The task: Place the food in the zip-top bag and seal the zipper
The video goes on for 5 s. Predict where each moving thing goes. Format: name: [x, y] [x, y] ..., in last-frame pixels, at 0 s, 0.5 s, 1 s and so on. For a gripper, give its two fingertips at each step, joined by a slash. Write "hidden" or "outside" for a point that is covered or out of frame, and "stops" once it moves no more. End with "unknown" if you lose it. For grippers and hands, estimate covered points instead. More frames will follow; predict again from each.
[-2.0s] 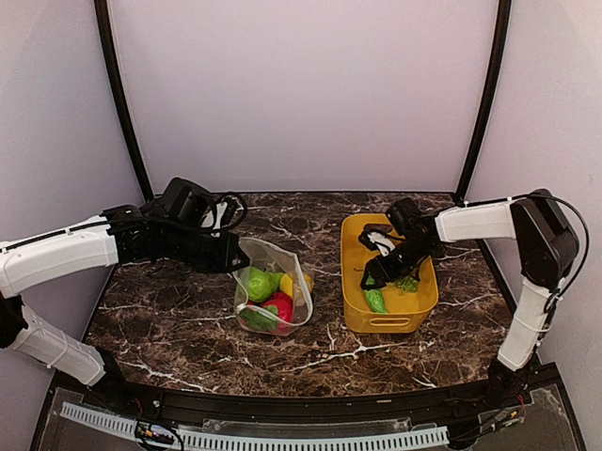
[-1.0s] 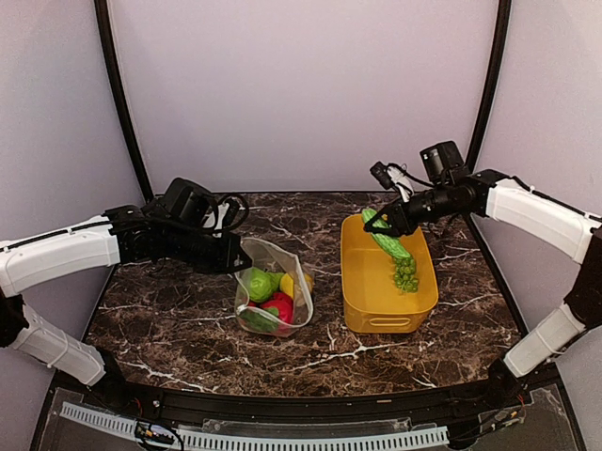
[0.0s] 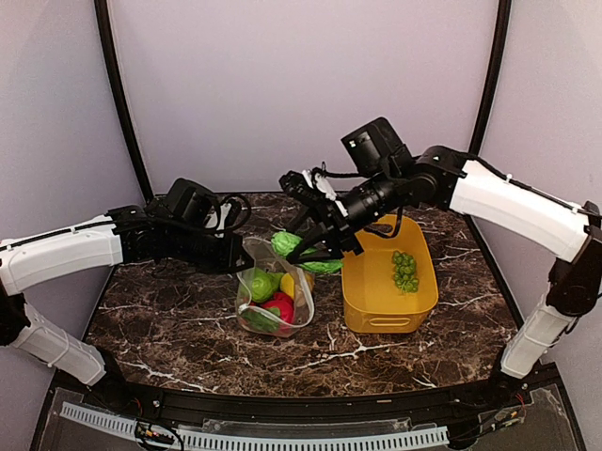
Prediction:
green bitter gourd: [306, 253] [280, 270] [258, 286] [261, 290] [265, 294] [269, 299] [260, 291] [256, 283] stops
clear zip-top bag with white dots: [274, 288] [274, 288] [274, 288] [273, 288] [273, 288] [272, 288] [266, 280] [263, 276] [263, 278] [263, 279] [259, 284]
robot's left gripper: [252, 264]/[253, 264] [252, 264]/[253, 264] [251, 265]/[251, 265] [250, 265]/[251, 265] [250, 263]/[251, 263] [251, 265]/[252, 265] [252, 260]/[253, 260] [246, 248]/[246, 248] [246, 241]/[246, 241] [238, 213]/[240, 213] [231, 230]/[239, 231]
robot's right gripper: [289, 259]/[284, 244] [256, 286]/[250, 270] [244, 297]/[235, 279] [262, 293]/[252, 265] [298, 336]/[285, 312] [302, 337]/[294, 318] [283, 309]/[283, 308] [280, 283]/[280, 282] [281, 287]/[281, 286] [284, 274]/[284, 273] [271, 267]/[271, 266]

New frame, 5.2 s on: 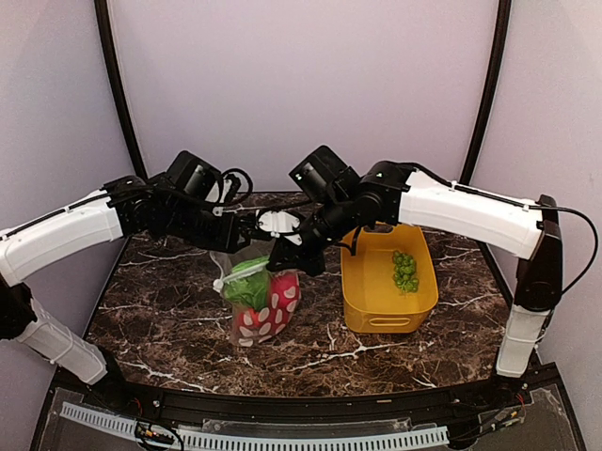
green bitter gourd: [257, 282] [258, 285] [257, 280] [261, 272] [279, 293] [277, 294] stops
bunch of green grapes: [404, 272] [404, 272] [404, 272] [404, 272] [404, 272] [404, 272] [405, 272] [407, 275] [401, 258] [358, 244] [314, 229]
clear zip-top bag with white dots: [256, 287] [258, 287] [257, 282] [253, 273] [259, 283] stops
robot's left gripper: [234, 240]/[249, 241] [201, 221]/[218, 217] [232, 261]/[233, 260] [252, 246]/[253, 246] [246, 256]/[247, 256] [242, 259]/[243, 259] stops
robot's right gripper: [270, 269]/[270, 268] [271, 272]/[271, 271] [270, 272]/[270, 271] [268, 271]/[268, 265] [300, 262]/[299, 243] [381, 235]/[388, 221] [398, 275]/[407, 258] [404, 279]/[410, 267] [401, 253]/[401, 252] [378, 204]/[378, 204] [322, 187]/[322, 186]

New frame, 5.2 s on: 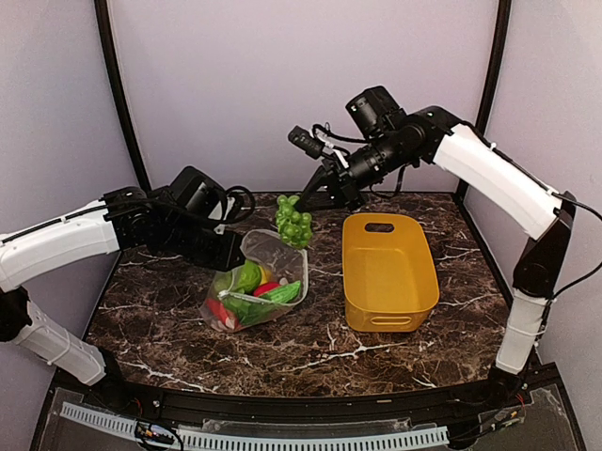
green bitter gourd: [273, 297] [275, 295] [274, 301] [274, 303] [268, 301] [260, 297] [258, 286] [257, 277] stops
bunch of green grapes: [293, 222] [275, 253] [263, 275] [255, 281] [250, 280] [246, 279] [245, 277] [245, 269] stops
clear zip-top bag with white dots: [256, 282] [256, 282] [256, 284] [255, 283] [252, 281] [247, 277] [245, 275] stops
robot's left gripper: [242, 260]/[243, 260] [240, 255]/[241, 255] [235, 256]/[236, 256] [231, 255]/[231, 255] [231, 255]/[232, 255] [232, 255]/[233, 255] [205, 239]/[228, 242] [177, 263]/[194, 270] [192, 269]/[206, 277] [198, 264]/[207, 269] [204, 265]/[211, 270]
robot's right gripper: [297, 208]/[297, 208] [278, 236]/[278, 235] [254, 269]/[254, 265] [274, 282]/[273, 260] [293, 333]/[285, 308] [283, 309]/[283, 307] [270, 279]/[270, 278] [268, 267]/[268, 266] stops

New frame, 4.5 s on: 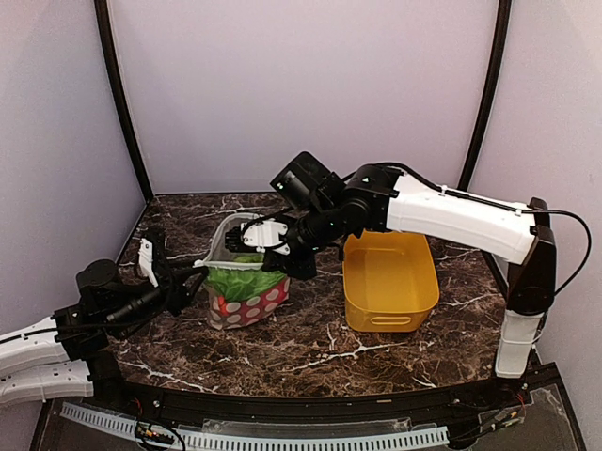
green bitter gourd: [257, 281] [256, 280] [256, 279] [255, 278] [257, 269] [262, 267] [265, 271] [265, 271] [265, 272] [264, 277] [260, 282]
clear zip-top bag with white dots: [245, 273] [245, 273] [245, 272] [245, 272] [246, 275] [249, 281] [250, 285] stops
robot's left gripper: [198, 264]/[207, 269] [204, 265]/[211, 270] [207, 269]/[211, 272] [203, 268]/[204, 269] [205, 262]/[205, 263] [222, 261]/[223, 262] [225, 265]/[225, 266] [223, 265]/[223, 265] [222, 264]/[223, 264] [217, 263]/[217, 264] [198, 263]/[199, 263]
robot's right gripper: [265, 269]/[265, 269] [263, 267]/[263, 266] [265, 265]/[265, 264] [264, 264]/[264, 263] [261, 255]/[262, 236] [234, 244]/[232, 219] [224, 266]/[220, 246] [221, 266]/[218, 251] [218, 263]/[216, 254] [216, 257]/[216, 254] [232, 255]/[232, 252]

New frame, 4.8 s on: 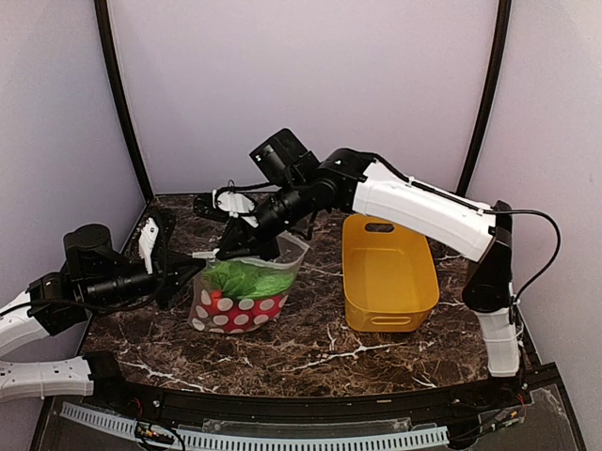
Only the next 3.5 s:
green bitter gourd: [262, 283] [257, 280] [255, 279] [261, 274] [267, 260] [262, 262] [235, 323] [232, 325]
bunch of green grapes: [240, 275] [238, 276] [238, 278] [244, 272] [252, 256] [249, 254] [240, 306] [238, 310]
clear zip-top bag with white dots: [246, 285] [244, 288] [244, 290] [250, 285] [258, 269] [254, 260] [241, 292] [241, 293]
robot's left gripper: [204, 261]/[204, 262] [193, 266]/[194, 267] [192, 268]/[193, 268] [193, 269]/[193, 270] [220, 219]/[221, 219] [205, 233]/[208, 235] [171, 223]/[192, 234] [154, 182]/[188, 192]
robot's right gripper: [222, 255]/[222, 252] [256, 258]/[256, 256] [294, 251]/[294, 249] [311, 254]/[311, 252] [316, 203]/[316, 201] [314, 247]/[315, 244] [325, 263]/[324, 238] [417, 169]/[443, 150]

